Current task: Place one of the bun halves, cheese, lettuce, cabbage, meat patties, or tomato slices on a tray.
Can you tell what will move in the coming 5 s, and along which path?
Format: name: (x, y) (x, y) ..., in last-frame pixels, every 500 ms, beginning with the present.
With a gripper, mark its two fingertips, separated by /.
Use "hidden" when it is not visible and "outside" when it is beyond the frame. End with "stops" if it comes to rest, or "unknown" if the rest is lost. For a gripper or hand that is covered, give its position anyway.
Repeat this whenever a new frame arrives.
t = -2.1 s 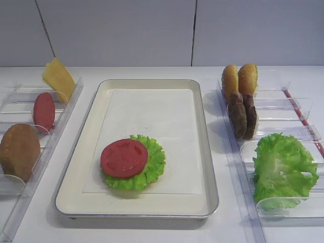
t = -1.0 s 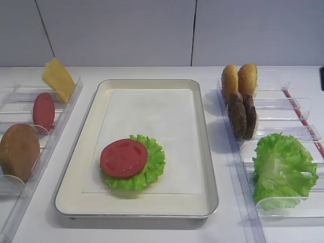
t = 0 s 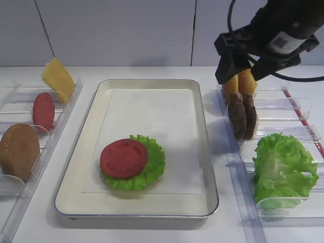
brown meat patty: (237, 115) (237, 115) (237, 115) (237, 115) (237, 115) (239, 115) (241, 115) (237, 96) (213, 94) (174, 122) (137, 148)
robot's right gripper: (221, 78)/(248, 76) (220, 87)/(245, 86) (218, 91)/(243, 91) (217, 98)/(240, 99) (222, 103)/(243, 103) (228, 104)/(242, 104) (235, 105)/(243, 105) (238, 79)/(246, 79) (220, 75)/(228, 78) (176, 91)/(182, 96) (145, 132)/(150, 137)

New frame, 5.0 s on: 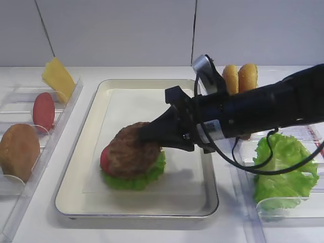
brown meat patty: (134, 150) (127, 147) (125, 148) (130, 152) (135, 154) stops
robot's right gripper: (143, 131)/(148, 136) (134, 127)/(138, 131) (134, 131)/(138, 135) (139, 133)/(143, 138) (131, 125)/(149, 145) (128, 119)/(146, 139) (133, 128)/(152, 144) (134, 124)/(153, 141) (144, 116)/(167, 126) (202, 65)/(226, 52) (278, 52)/(313, 44)

